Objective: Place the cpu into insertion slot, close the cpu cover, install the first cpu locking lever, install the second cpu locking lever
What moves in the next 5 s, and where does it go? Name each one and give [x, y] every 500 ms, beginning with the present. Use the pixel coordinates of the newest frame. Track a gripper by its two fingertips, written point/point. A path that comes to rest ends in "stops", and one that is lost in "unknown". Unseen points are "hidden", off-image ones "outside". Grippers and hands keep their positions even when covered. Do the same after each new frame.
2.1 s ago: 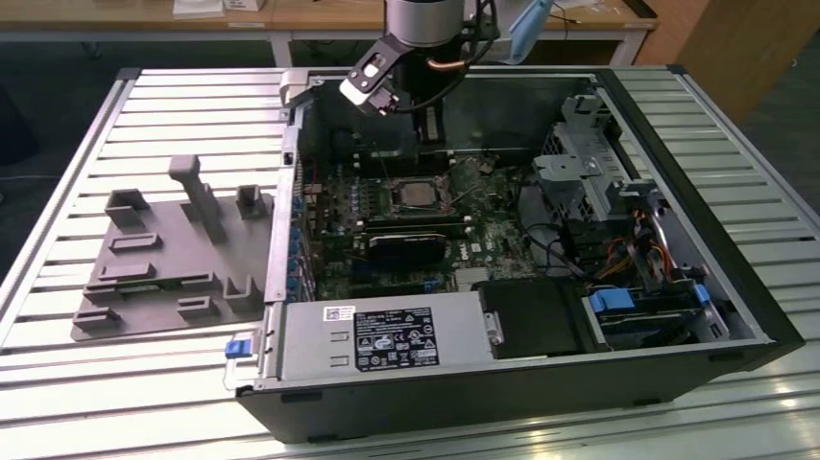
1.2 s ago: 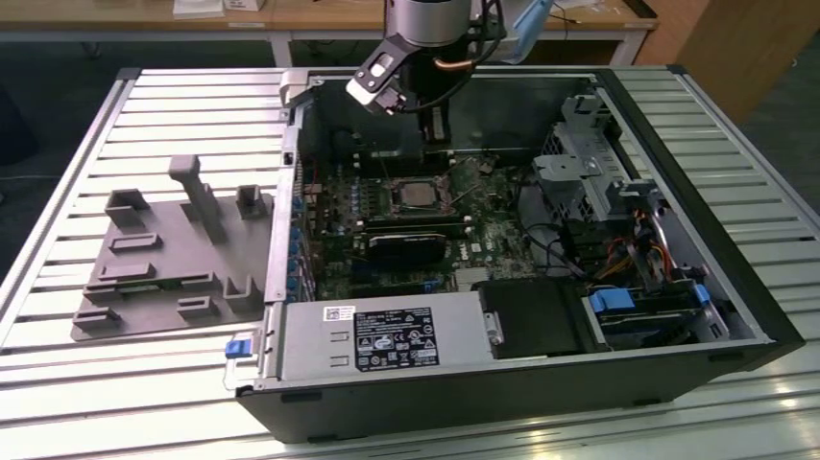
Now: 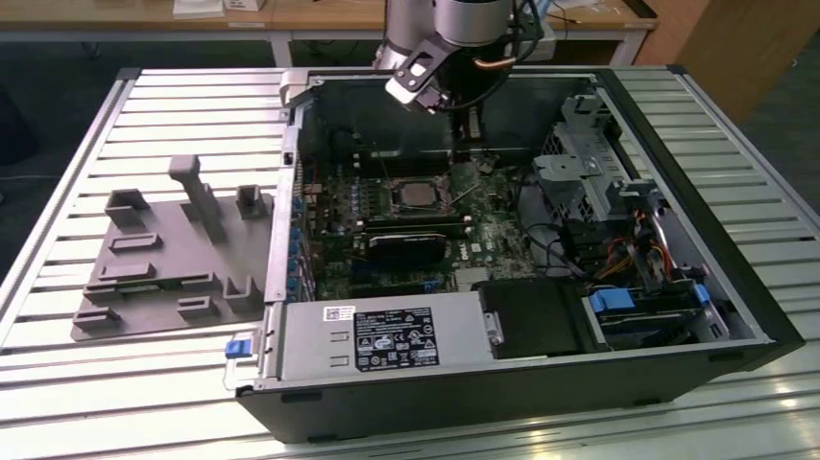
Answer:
gripper: [459, 166]/[459, 166] [475, 166]/[475, 166] [486, 166]/[486, 165] [490, 168]/[490, 168] [490, 171]/[490, 171] [489, 175]/[489, 175] [489, 177]/[489, 177] [487, 177]/[487, 177] [478, 178]/[478, 178] stops

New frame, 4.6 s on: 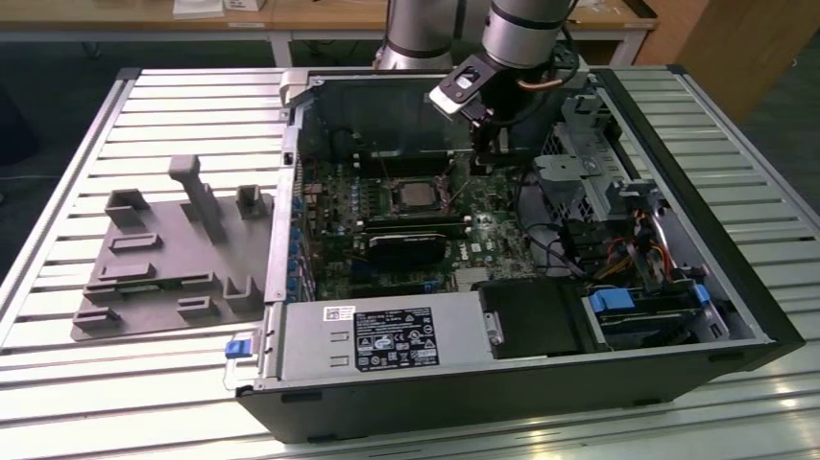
metal CPU locking lever: [460, 193] [457, 191] [454, 190] [450, 188] [447, 188] [443, 188] [439, 189] [436, 189] stops
gripper: [473, 178]/[473, 178] [471, 178]/[471, 178] [463, 178]/[463, 178] [455, 179]/[455, 179] [450, 179]/[450, 179] [446, 179]/[446, 179] [440, 180]/[440, 180] [432, 182]/[432, 182] [426, 185]/[426, 185] [421, 188]/[421, 188] [420, 189]/[420, 188]

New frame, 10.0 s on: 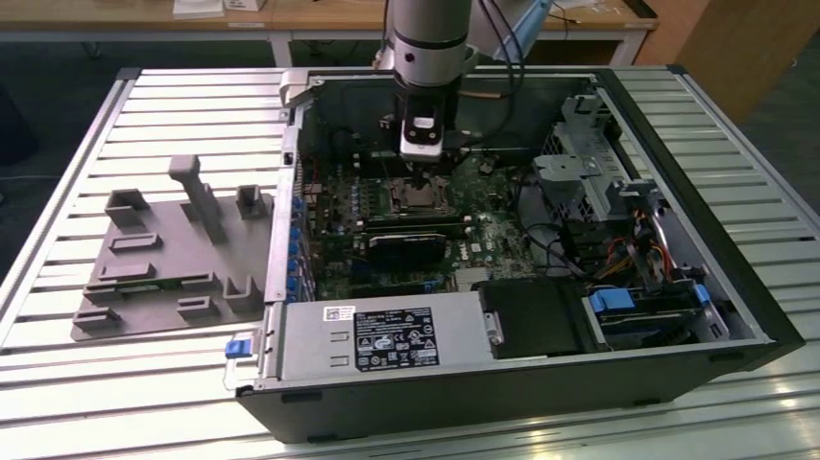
gripper: [420, 189]/[420, 189] [420, 189]/[420, 189] [420, 190]/[419, 190] [419, 190]/[419, 190] [419, 190]/[419, 190] [419, 190]/[419, 190] [420, 190]/[420, 190] [419, 191]/[419, 191] [414, 192]/[414, 192] [407, 193]/[407, 193] [403, 195]/[403, 195]

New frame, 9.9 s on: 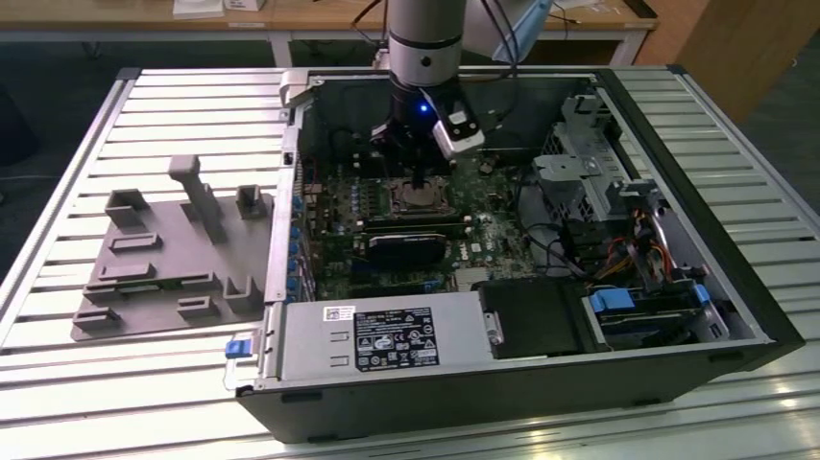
gripper: [417, 188]/[417, 188] [418, 184]/[418, 184] [418, 183]/[418, 183] [418, 183]/[418, 183] [418, 183]/[418, 183] [413, 183]/[413, 183] [404, 184]/[404, 184] [395, 184]/[395, 184] [384, 185]/[384, 185] [376, 185]/[376, 185] [376, 180]/[375, 180]

